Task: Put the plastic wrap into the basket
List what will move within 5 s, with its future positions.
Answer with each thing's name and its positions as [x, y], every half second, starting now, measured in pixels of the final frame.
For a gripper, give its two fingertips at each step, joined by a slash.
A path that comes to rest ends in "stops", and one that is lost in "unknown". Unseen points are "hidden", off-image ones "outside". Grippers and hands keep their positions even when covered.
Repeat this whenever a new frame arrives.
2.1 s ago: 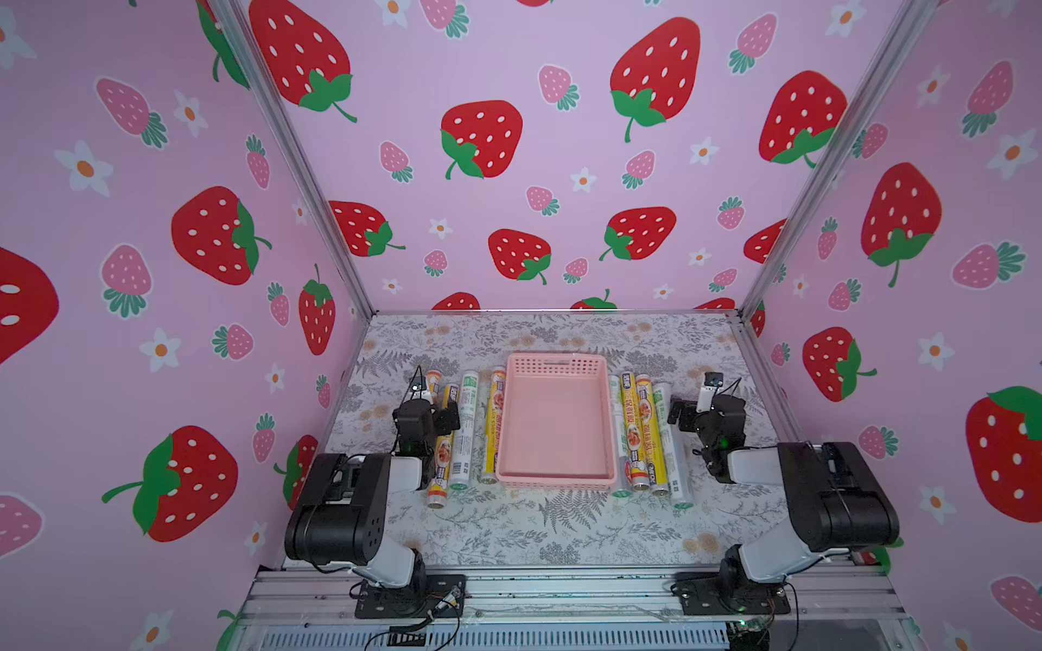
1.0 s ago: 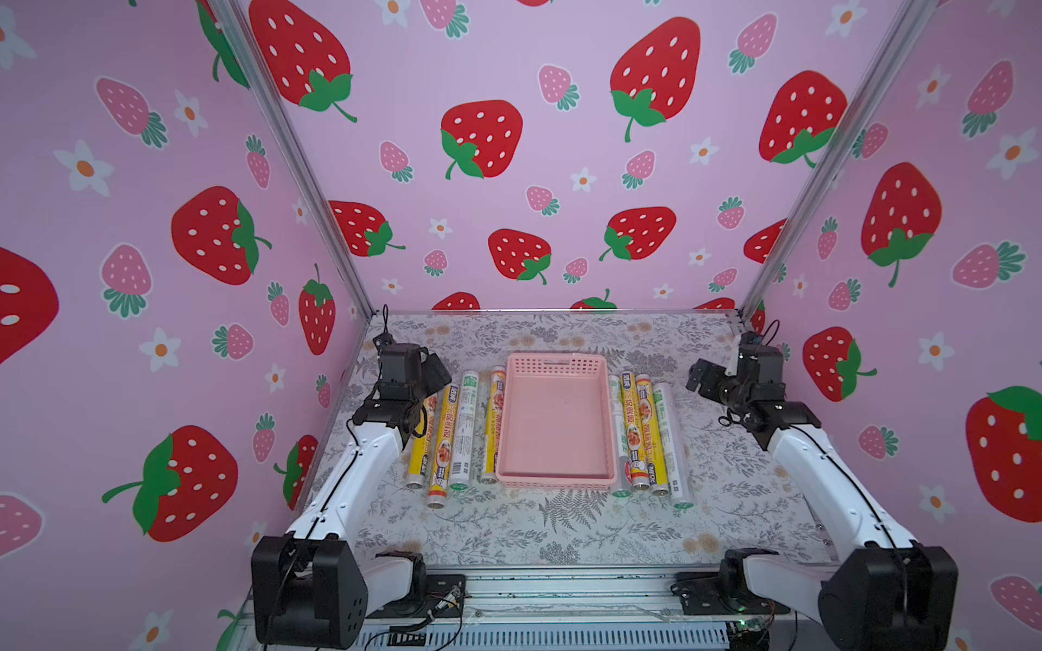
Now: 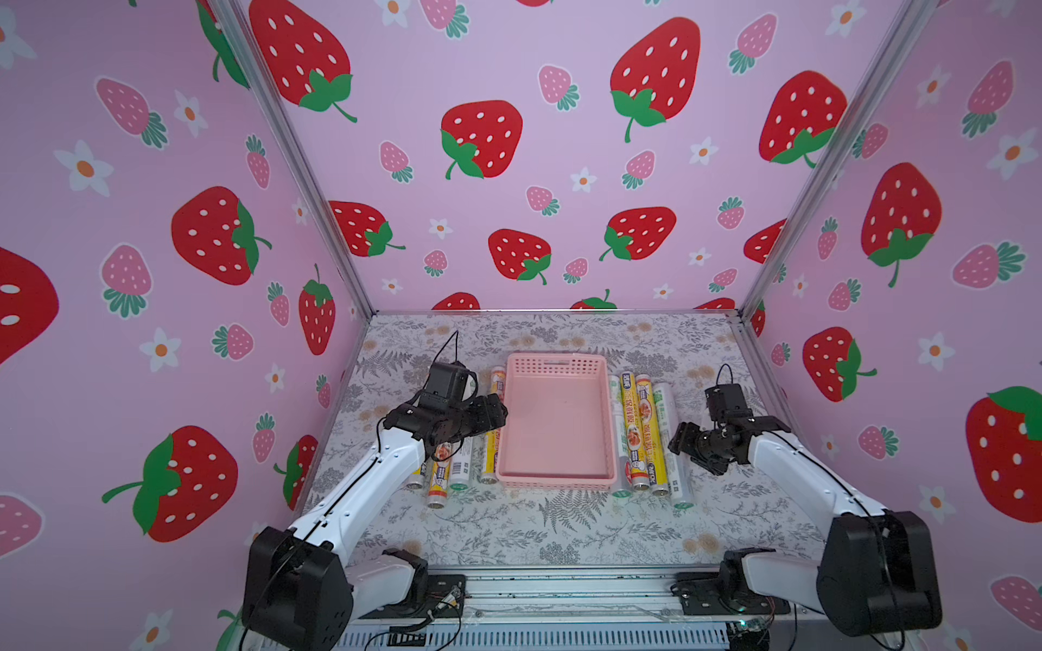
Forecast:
white and green plastic wrap roll: [671, 443] [675, 443] [679, 443] [688, 436] [670, 418] [630, 395] [603, 401] [590, 417] [588, 421] stops
left gripper: [500, 400]/[505, 420] [503, 403]/[508, 423] [507, 406]/[510, 427] [511, 399]/[514, 420] [520, 392]/[527, 412] [532, 385]/[544, 401] [526, 390]/[536, 406] [524, 394]/[533, 410] [524, 395]/[532, 411] stops
right gripper: [679, 428]/[671, 448] [676, 432]/[679, 445] [673, 437]/[687, 443] [678, 433]/[696, 438] [660, 417]/[678, 422] [620, 397]/[639, 400] [593, 402]/[612, 405] [580, 417]/[600, 420] [577, 421]/[598, 424] stops

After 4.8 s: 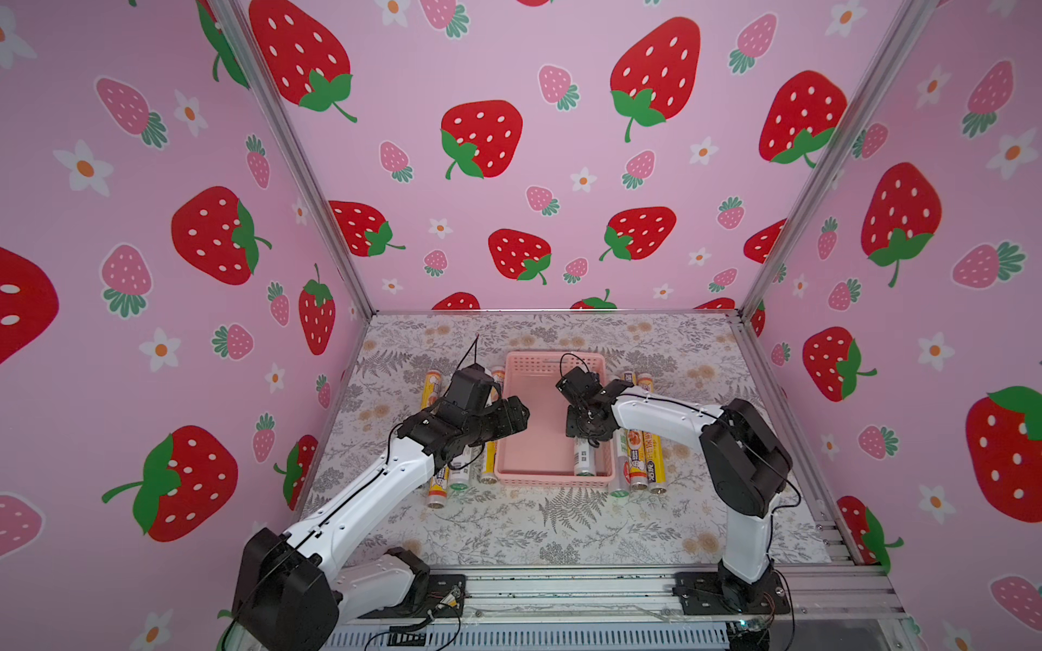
white and green plastic wrap roll: [583, 422] [578, 420] [570, 420] [562, 420] [549, 420] [537, 418] [527, 418] [516, 418] stops
left gripper: [519, 400]/[527, 418] [519, 400]/[527, 418] [504, 400]/[511, 419] [492, 408]/[499, 428] [491, 411]/[498, 431] [505, 418]/[511, 438] [508, 418]/[514, 438] [511, 418]/[518, 438] [511, 420]/[518, 440] [512, 418]/[518, 438] [517, 413]/[522, 433]
right gripper: [571, 425]/[593, 428] [566, 420]/[589, 423] [555, 410]/[581, 413] [548, 416]/[573, 420] [537, 419]/[561, 422] [547, 402]/[562, 409] [598, 420]/[614, 426] [650, 438]/[666, 444] [652, 441]/[671, 445] [655, 443]/[676, 446] [654, 434]/[675, 437]

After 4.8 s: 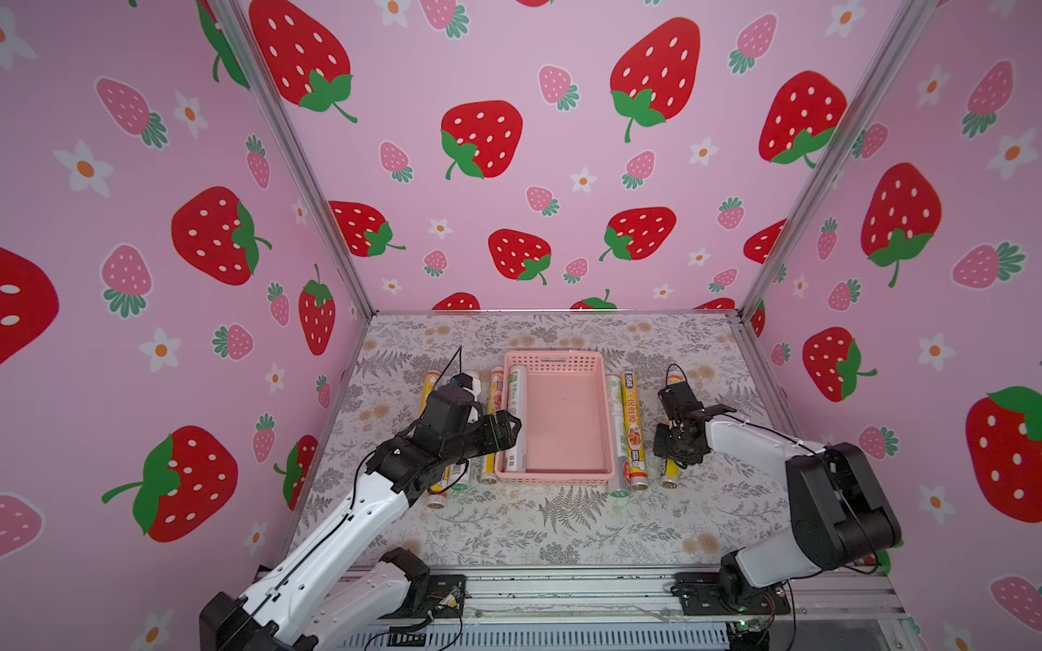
yellow plastic wrap roll: [672, 430] [655, 394] [614, 382] [570, 400] [557, 413] [551, 412] [549, 414] [547, 417] [541, 420] stops
left gripper: [513, 415]/[518, 435] [526, 410]/[530, 430] [521, 414]/[526, 434] [506, 425]/[511, 445] [504, 429]/[509, 448] [502, 428]/[507, 448] [500, 430]/[505, 449] [498, 431]/[502, 450] [496, 428]/[501, 449] [502, 428]/[507, 447] [504, 435]/[509, 456]
right gripper: [659, 443]/[681, 446] [644, 417]/[665, 420] [605, 409]/[625, 412] [561, 421]/[581, 424] [547, 429]/[567, 432] [539, 430]/[560, 433] [538, 433]/[560, 436] [536, 436]/[559, 440] [531, 437]/[553, 441] [524, 433]/[545, 437] [555, 423]/[571, 431]

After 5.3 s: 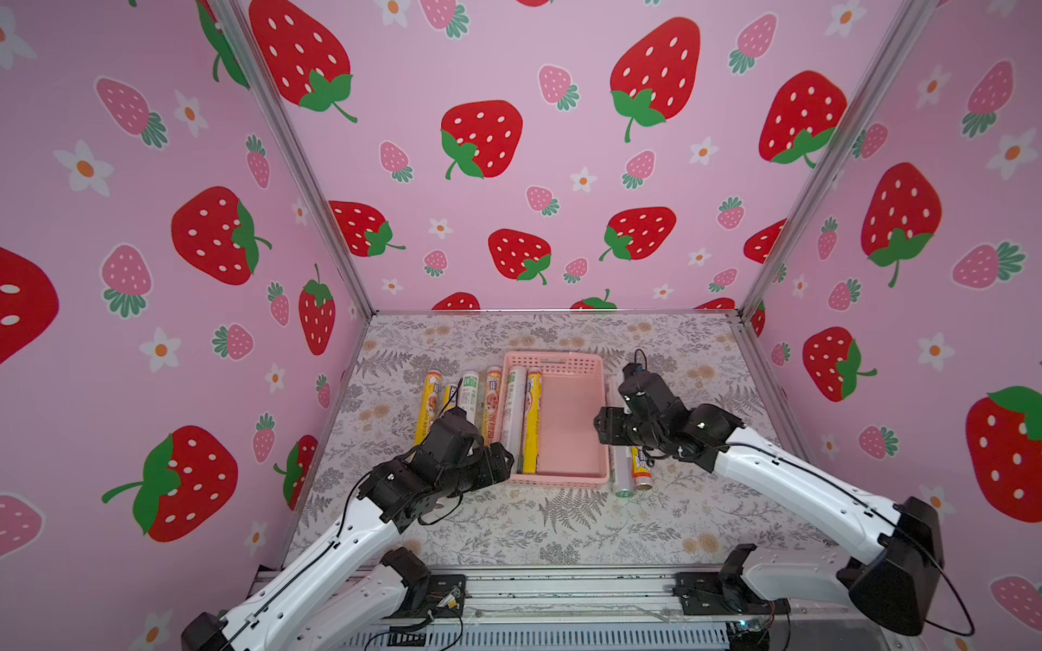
yellow and orange plastic wrap roll: [637, 430] [637, 430] [637, 430] [638, 428] [646, 426] [669, 412] [649, 388] [597, 399] [575, 414] [567, 420] [559, 420]
left gripper: [506, 448]/[510, 469] [527, 431]/[529, 454] [527, 407]/[527, 433] [516, 423]/[518, 448] [523, 420]/[524, 446] [527, 413]/[529, 438] [535, 404]/[536, 429] [522, 418]/[522, 444] [516, 429]/[516, 455] stops
right gripper: [596, 422]/[607, 433] [638, 435]/[651, 443] [638, 444]/[654, 449] [637, 448]/[654, 449] [640, 446]/[661, 448] [656, 435]/[677, 438] [637, 420]/[658, 423] [587, 429]/[608, 433] [564, 440]/[586, 444] [554, 446]/[577, 449] [546, 446]/[569, 449]

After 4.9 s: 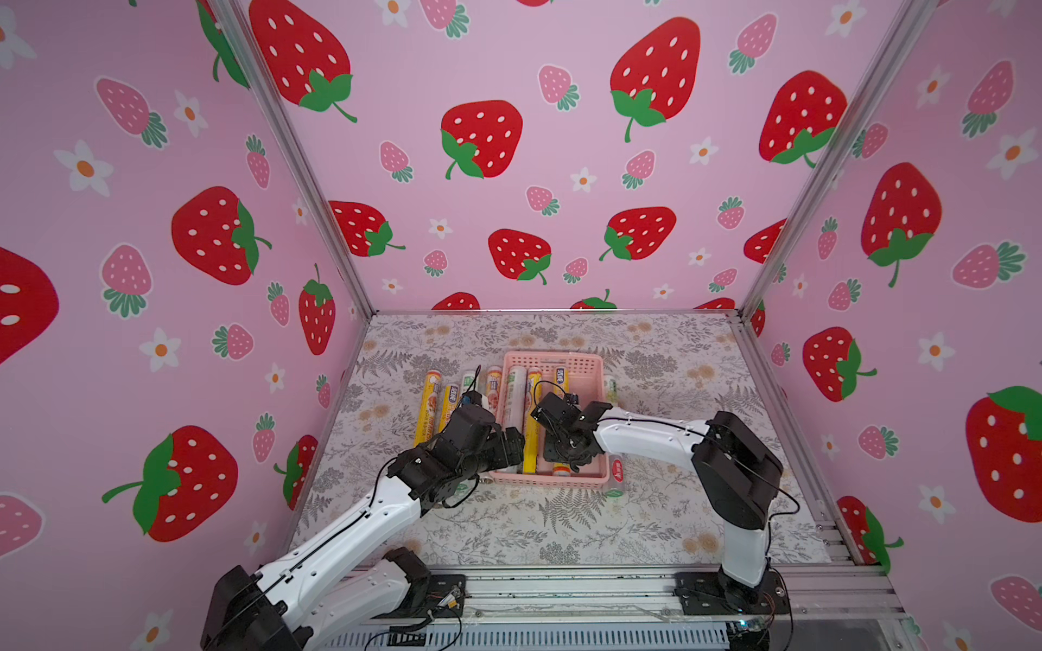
right gripper: [547, 446]/[570, 449] [544, 444]/[565, 448] [542, 432]/[563, 435] [542, 436]/[562, 439] [539, 432]/[559, 435] [584, 433]/[600, 439] [620, 435]/[633, 443] [612, 437]/[627, 443] [620, 433]/[633, 438] [616, 430]/[633, 435] [620, 430]/[641, 433]

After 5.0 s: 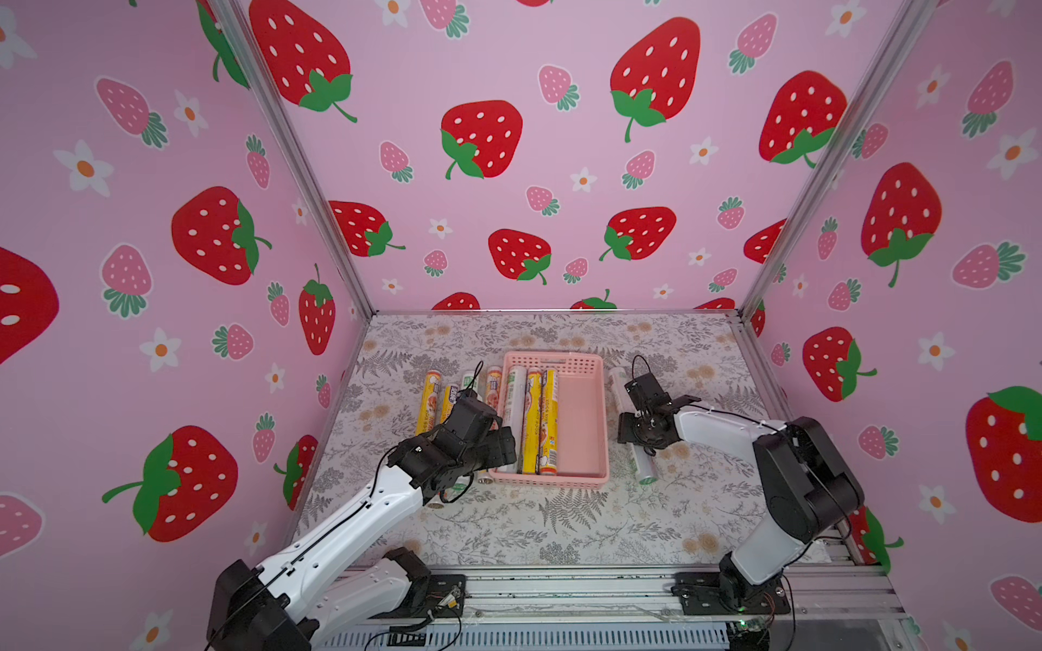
pale green-capped plastic wrap roll: [632, 426] [637, 426] [645, 396] [594, 414] [584, 415] [574, 420] stops
left gripper: [511, 430]/[513, 456] [511, 428]/[513, 454] [521, 402]/[521, 428] [524, 410]/[524, 434] [523, 412]/[523, 437] [520, 415]/[521, 441] [510, 416]/[513, 441] [482, 417]/[488, 440] [435, 425]/[447, 442] [420, 432]/[437, 438] [417, 434]/[438, 433]
right gripper: [620, 430]/[641, 433] [625, 431]/[646, 435] [632, 402]/[654, 405] [583, 417]/[606, 421] [572, 418]/[594, 422] [562, 424]/[584, 428] [558, 424]/[580, 427] [558, 411]/[578, 417] [568, 414]/[582, 423] [571, 422]/[583, 433] [576, 422]/[587, 433]

